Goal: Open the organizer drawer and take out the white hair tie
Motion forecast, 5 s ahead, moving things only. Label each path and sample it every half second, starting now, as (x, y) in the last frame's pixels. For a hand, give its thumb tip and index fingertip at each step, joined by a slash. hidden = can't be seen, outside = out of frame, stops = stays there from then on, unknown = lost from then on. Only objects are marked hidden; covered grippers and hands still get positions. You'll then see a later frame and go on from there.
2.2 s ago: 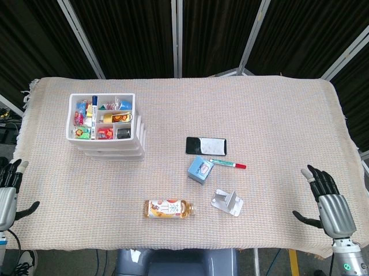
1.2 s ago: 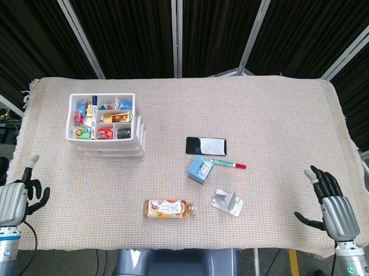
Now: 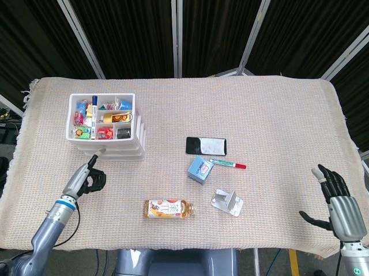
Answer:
clear plastic organizer drawer: (107, 132) (107, 131) (108, 130) (108, 131) (108, 135) (108, 136) (108, 136) (108, 136) (108, 137) (108, 142) (108, 148)
left robot hand: (104, 175)/(104, 150) (112, 173)/(110, 148) (116, 171)/(116, 147) (117, 173)/(118, 148) (117, 179)/(117, 155) (105, 179)/(104, 154) (93, 173)/(93, 150) (87, 165)/(87, 146) (87, 165)/(90, 147) (89, 168)/(94, 154) (89, 178)/(95, 164)

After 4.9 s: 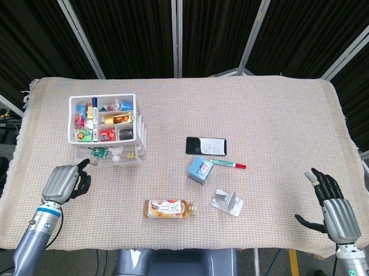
clear plastic organizer drawer: (108, 147) (107, 152) (107, 156) stops
white hair tie with black loop: (116, 148) (116, 152) (116, 155) stops
left robot hand: (89, 177)/(95, 163) (89, 181)/(96, 167) (88, 183)/(94, 170) (85, 181)/(87, 161) (89, 172)/(88, 147) (100, 164)/(102, 148) (105, 164)/(109, 151) (110, 164)/(115, 152) (113, 163)/(117, 153) stops

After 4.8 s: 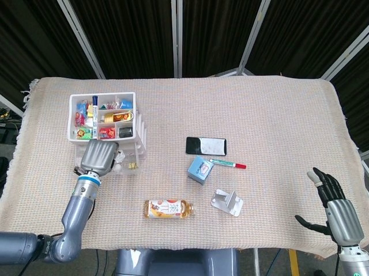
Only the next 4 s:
white hair tie with black loop: (118, 155) (118, 155) (119, 155) (115, 159) (97, 173) (93, 183) (95, 184) (98, 181) (100, 179)
left robot hand: (114, 161)/(118, 154) (114, 161)/(118, 154) (115, 161)/(119, 154) (108, 165)/(111, 156) (89, 179)/(93, 171) (86, 189)/(89, 182) (84, 192)/(88, 181) (74, 194)/(75, 173) (61, 198)/(58, 169)

